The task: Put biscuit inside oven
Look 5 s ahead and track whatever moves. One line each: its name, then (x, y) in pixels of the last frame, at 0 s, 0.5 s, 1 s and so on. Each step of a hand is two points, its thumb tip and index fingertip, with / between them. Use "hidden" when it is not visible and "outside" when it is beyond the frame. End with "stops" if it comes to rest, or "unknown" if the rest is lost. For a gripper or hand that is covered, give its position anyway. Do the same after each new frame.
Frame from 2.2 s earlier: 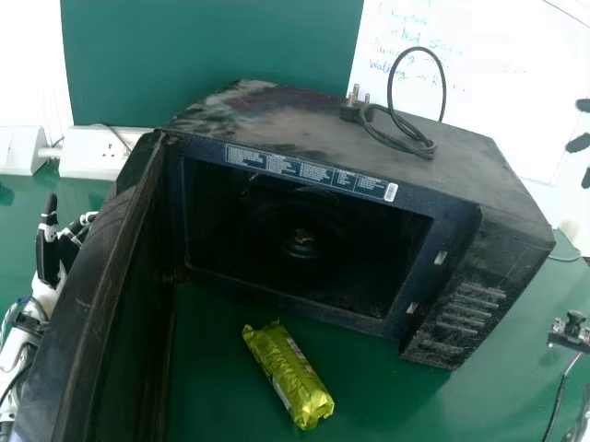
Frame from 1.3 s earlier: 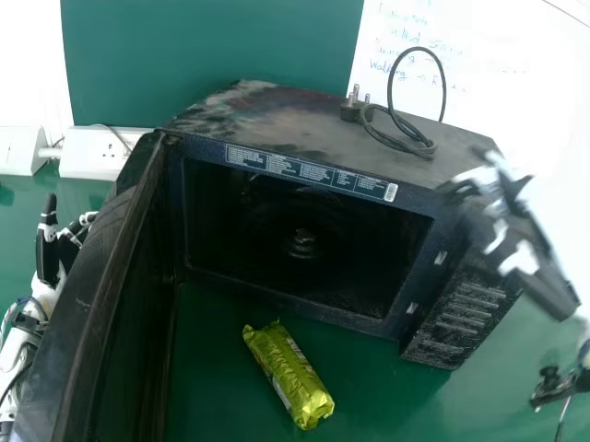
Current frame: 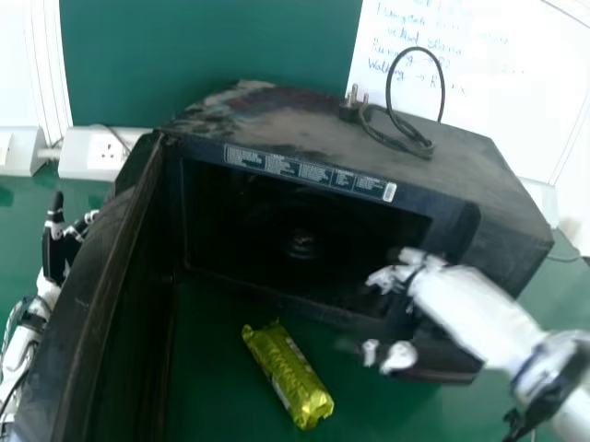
right robot hand: (338, 344)/(357, 290) (311, 355)/(336, 305) (284, 367)/(314, 320) (257, 378)/(293, 334) (267, 376)/(305, 340) (271, 377)/(311, 344) (272, 378)/(317, 348) (273, 382)/(318, 352) (273, 385)/(315, 355) (267, 382)/(308, 351) (264, 384)/(304, 352)

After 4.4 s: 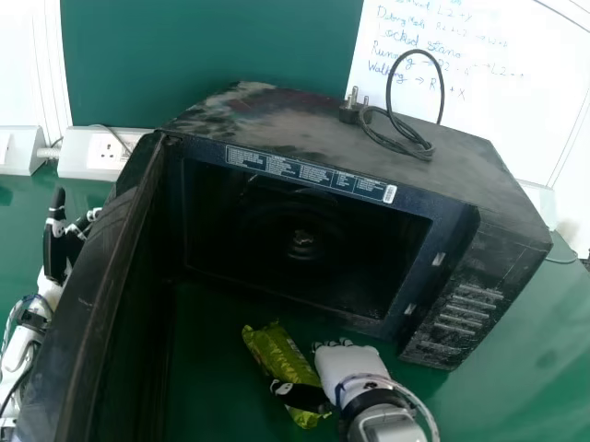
yellow-green biscuit packet: (286, 375) (285, 375) (285, 376) (282, 378) (280, 378) (277, 369) (277, 368) (289, 332) (298, 296) (290, 266) (282, 244)
right robot hand: (267, 381)/(309, 351) (265, 384)/(305, 352) (262, 386)/(301, 353) (263, 390)/(290, 355) (259, 389)/(287, 355) (259, 371)/(289, 348) (258, 368)/(291, 346) (268, 330)/(305, 310) (276, 292)/(314, 273) (270, 263)/(304, 243) (263, 243)/(296, 225)

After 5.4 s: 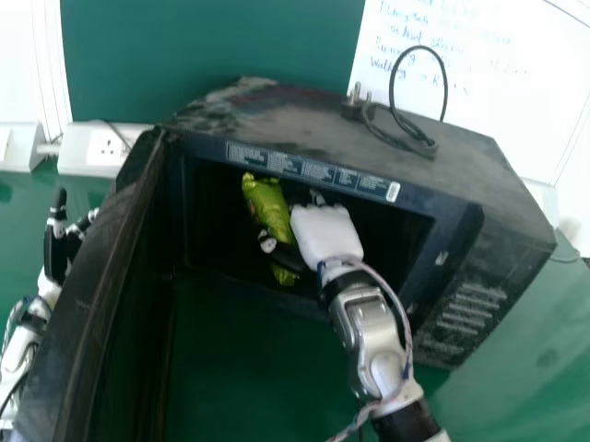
yellow-green biscuit packet: (276, 228) (283, 216) (285, 214) (279, 224) (274, 234) (272, 239) stops
black microwave door: (109, 333) (109, 333) (109, 333) (109, 333) (109, 333) (109, 333) (109, 333) (109, 333) (109, 333) (125, 336) (229, 318)
left robot hand: (62, 190)/(115, 215) (62, 191)/(114, 215) (63, 191)/(114, 215) (63, 191)/(114, 216) (63, 191)/(114, 216) (63, 191)/(114, 216) (64, 191)/(114, 217) (63, 193)/(114, 219) (61, 191)/(115, 215) (74, 198)/(123, 220) (110, 222)/(153, 240)
right robot hand: (259, 230)/(289, 212) (266, 221)/(296, 204) (265, 214)/(297, 201) (257, 231)/(291, 211) (249, 249)/(286, 222) (251, 270)/(287, 230) (286, 289)/(315, 228) (333, 309)/(340, 244) (413, 271)/(400, 224) (526, 188)/(514, 149) (561, 154)/(553, 115)

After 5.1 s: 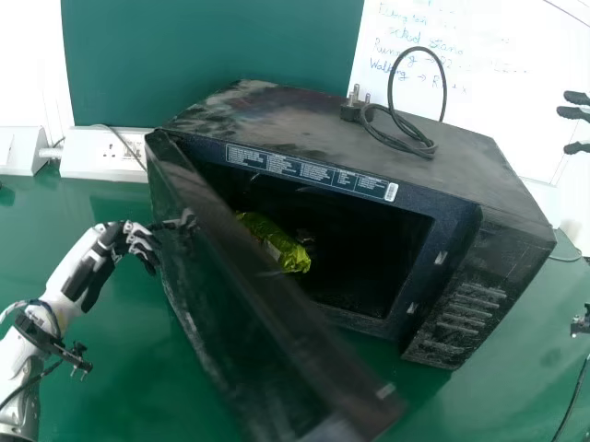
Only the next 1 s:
black microwave door: (254, 313) (277, 287) (300, 261)
left robot hand: (118, 227)/(160, 244) (128, 236)/(166, 243) (138, 244)/(172, 242)

